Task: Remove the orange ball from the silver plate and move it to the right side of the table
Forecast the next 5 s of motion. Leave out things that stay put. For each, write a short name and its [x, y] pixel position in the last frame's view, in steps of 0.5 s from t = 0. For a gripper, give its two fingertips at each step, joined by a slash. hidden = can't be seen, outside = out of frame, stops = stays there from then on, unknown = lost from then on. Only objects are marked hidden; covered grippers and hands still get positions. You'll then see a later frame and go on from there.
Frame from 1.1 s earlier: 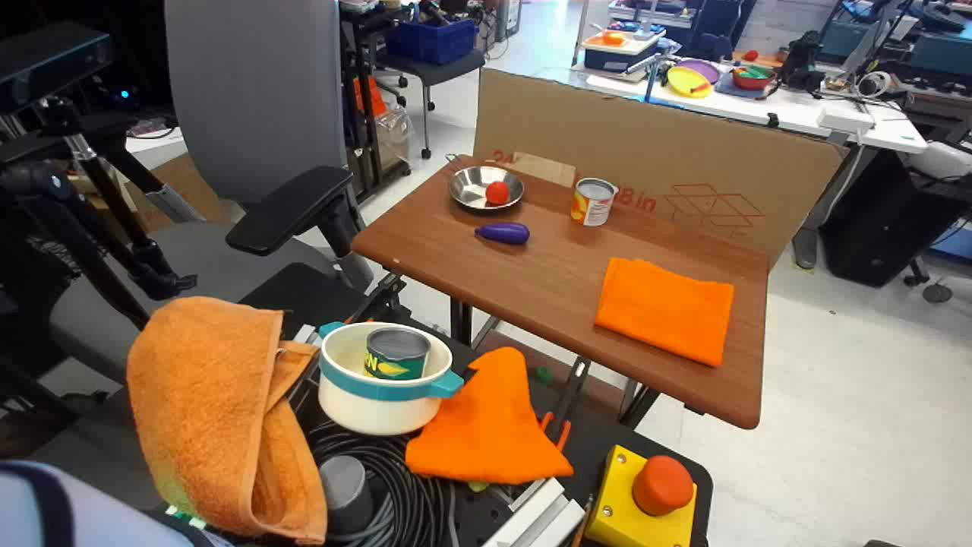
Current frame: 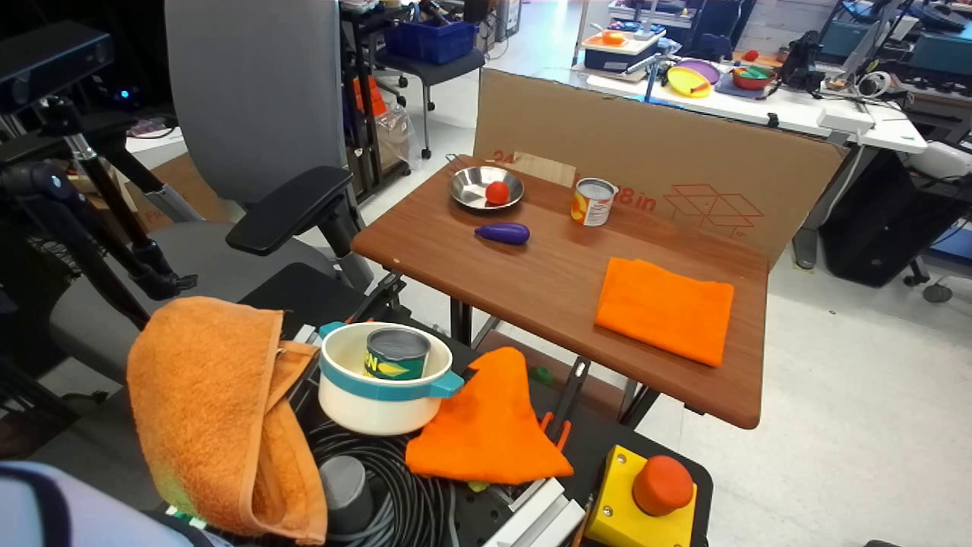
orange ball: [498, 193] [498, 193] [498, 193] [498, 193] [498, 193] [498, 193] [497, 193] [494, 187] [516, 175] [540, 163] [566, 159]
gripper: [476, 19]/outside [514, 63]/[454, 40] [518, 102]/[472, 82] [519, 141]/[476, 126] [520, 170]/[480, 157] [514, 189]/[476, 177] [507, 194]/[474, 185] [502, 196]/[484, 191] [493, 171]/[473, 167] [516, 158]/[494, 152] [593, 169]/[573, 157]

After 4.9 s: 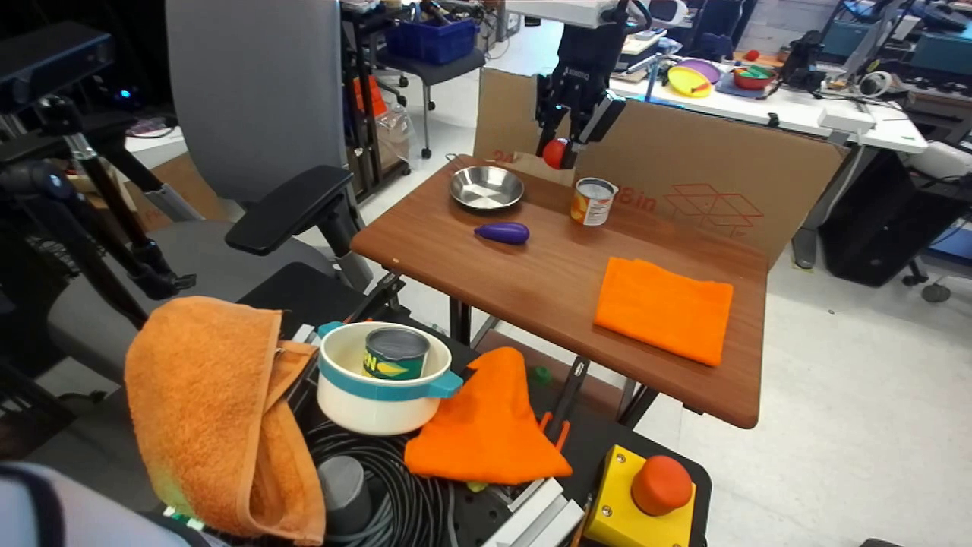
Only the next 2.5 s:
orange ball: [557, 153] [591, 174] [625, 195] [657, 215] [666, 228] [675, 241]
gripper: [566, 168]/[544, 158] [679, 159]/[661, 142] [679, 192]/[665, 177] [657, 230]/[647, 217] [673, 244]/[665, 232] [680, 254]/[668, 241]

